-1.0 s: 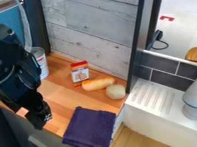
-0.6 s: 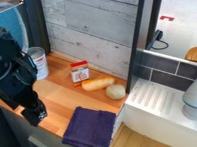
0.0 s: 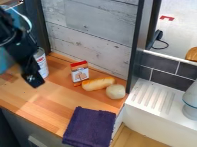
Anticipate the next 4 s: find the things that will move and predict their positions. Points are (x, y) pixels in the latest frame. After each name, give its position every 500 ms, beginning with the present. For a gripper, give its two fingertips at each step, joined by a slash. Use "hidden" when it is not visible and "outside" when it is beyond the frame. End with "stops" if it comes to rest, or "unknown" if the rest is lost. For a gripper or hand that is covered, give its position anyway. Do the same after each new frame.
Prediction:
red and white cracker box: (80, 74) (80, 74) (80, 74) (80, 74) (72, 76) (62, 80) (52, 83) (53, 91) (62, 101)
black gripper: (38, 85)/(31, 79) (62, 69)/(56, 63) (78, 69)/(70, 60) (81, 71)/(74, 62) (75, 73)/(67, 66) (67, 76)/(58, 70) (59, 79)/(49, 74) (60, 87)/(50, 82) (67, 99)/(57, 93)

